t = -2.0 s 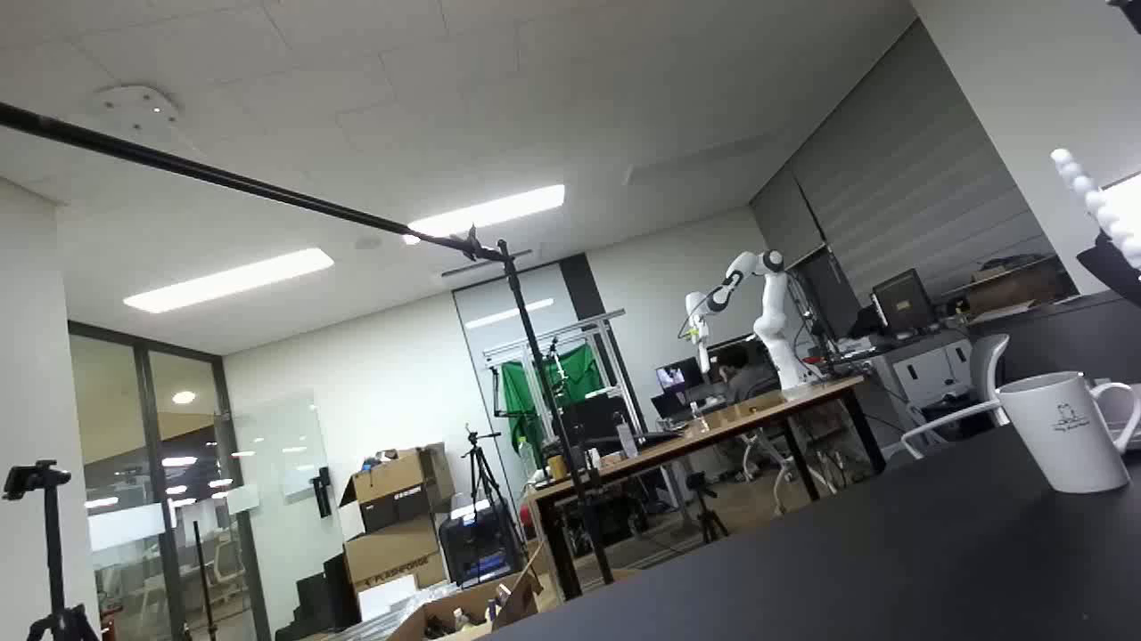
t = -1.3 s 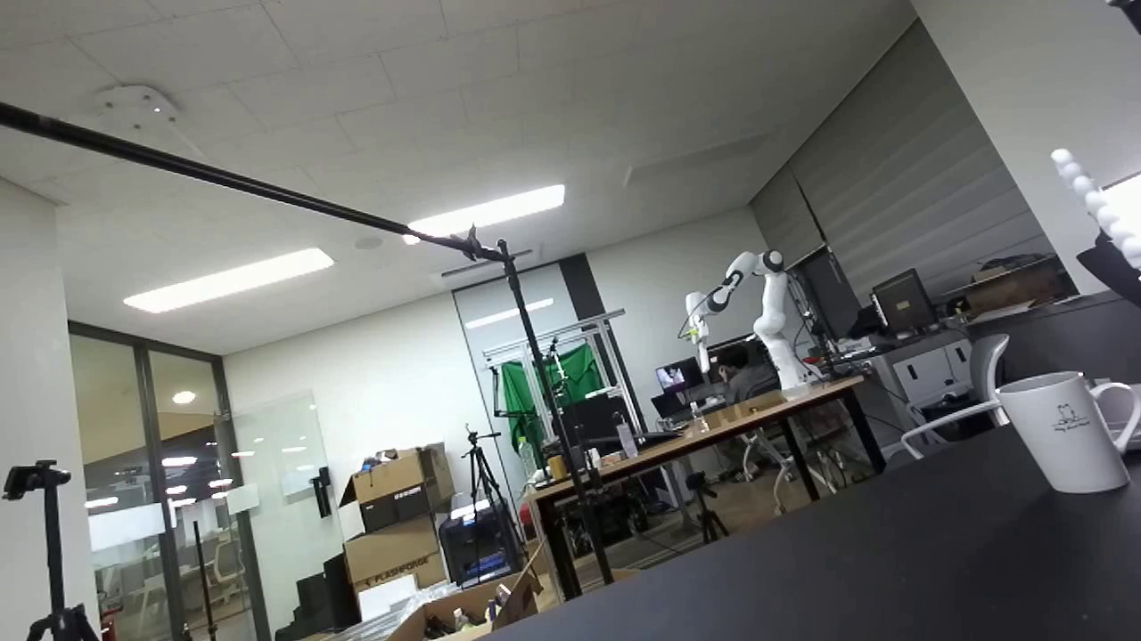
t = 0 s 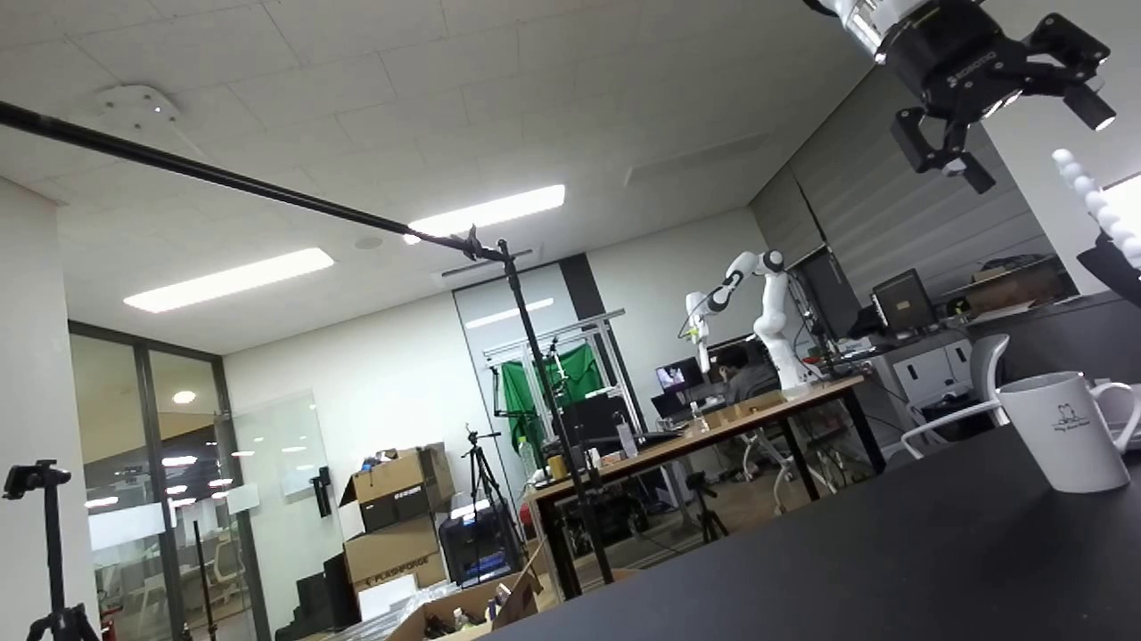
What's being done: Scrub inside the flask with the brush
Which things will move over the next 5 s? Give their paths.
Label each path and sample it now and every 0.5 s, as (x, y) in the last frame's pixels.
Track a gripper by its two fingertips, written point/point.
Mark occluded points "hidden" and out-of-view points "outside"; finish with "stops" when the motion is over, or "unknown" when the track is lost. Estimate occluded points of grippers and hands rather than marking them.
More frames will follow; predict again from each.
white bottle brush: (1120, 233) (1120, 233) (1120, 233) (1123, 232) (1132, 229) (1135, 119) (1137, 99) (1137, 150) (1137, 176) (1137, 187) (1136, 167)
gripper: (1099, 126)/(993, 186) (1120, 148)/(1003, 213) outside/(1034, 220) outside/(1081, 226) outside/(1123, 212) outside/(1126, 85) (1125, 36)/(1102, 47) outside outside (1138, 140)/(1116, 149) outside/(1120, 130)

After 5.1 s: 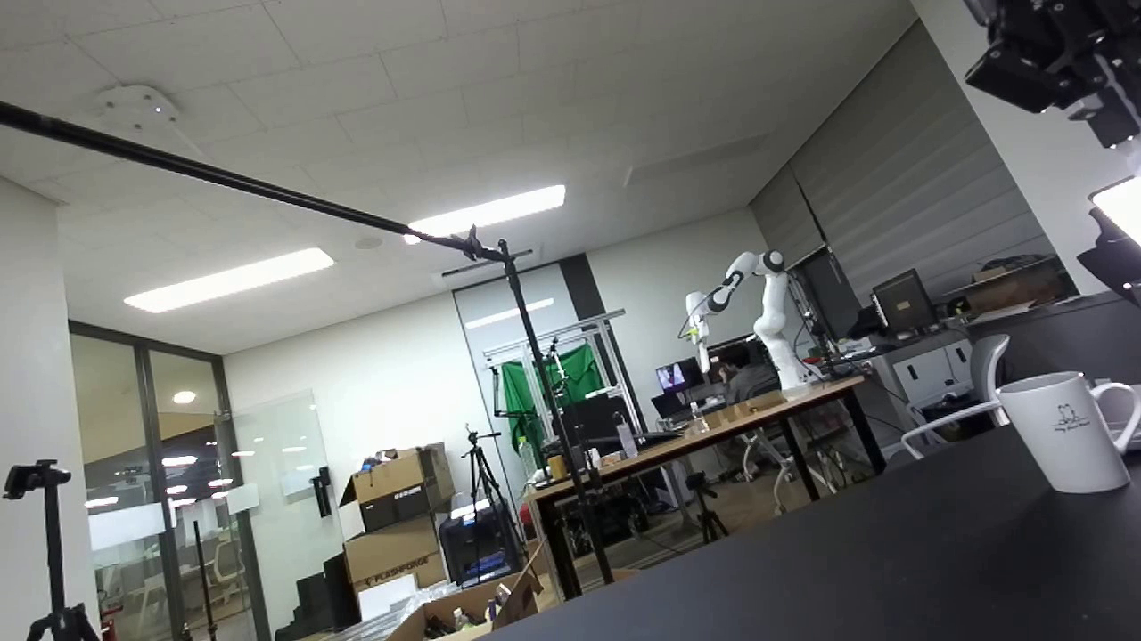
white bottle brush: (1136, 164) (1137, 204) (1138, 207) (1139, 191) (1138, 189) (1132, 174) (1127, 183) (1130, 180) (1134, 152) (1131, 182) (1132, 203)
gripper: outside/(1127, 137) outside outside/(1139, 165) (1131, 102)/(1109, 111) outside (1133, 125)/(1111, 134) (1088, 87)/(1067, 95) outside/(1139, 207) outside (1103, 96)/(1083, 105) outside

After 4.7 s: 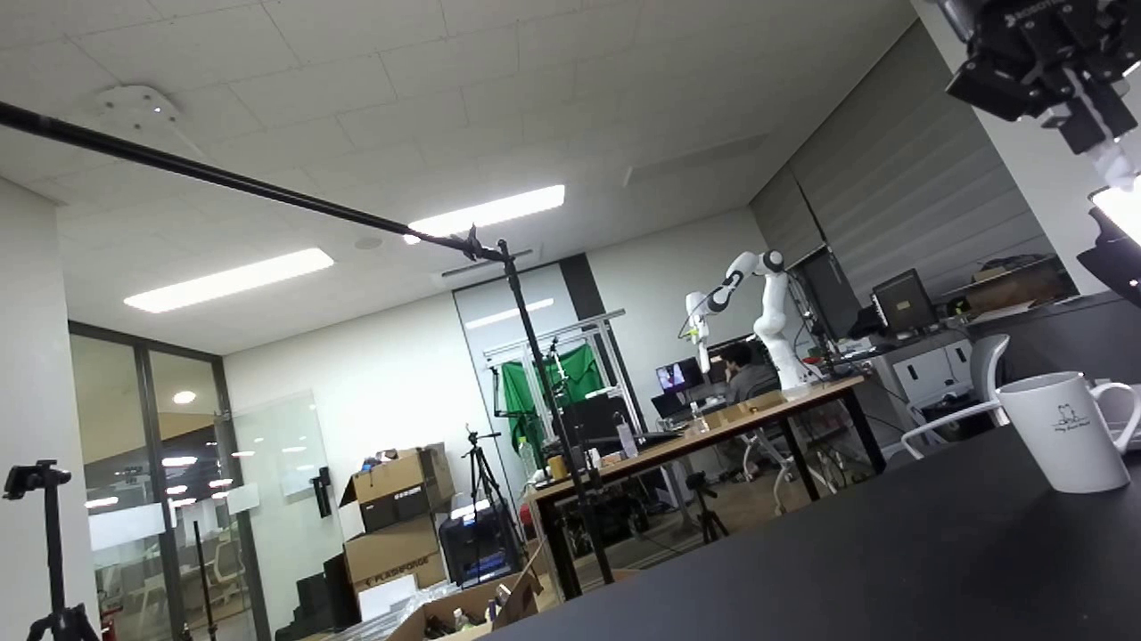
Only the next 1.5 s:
white bottle brush: (1129, 199) (1134, 205) (1132, 176) (1126, 189)
gripper: (1119, 138)/(1097, 146) outside/(1139, 204) (1111, 114)/(1093, 124) outside/(1088, 100)

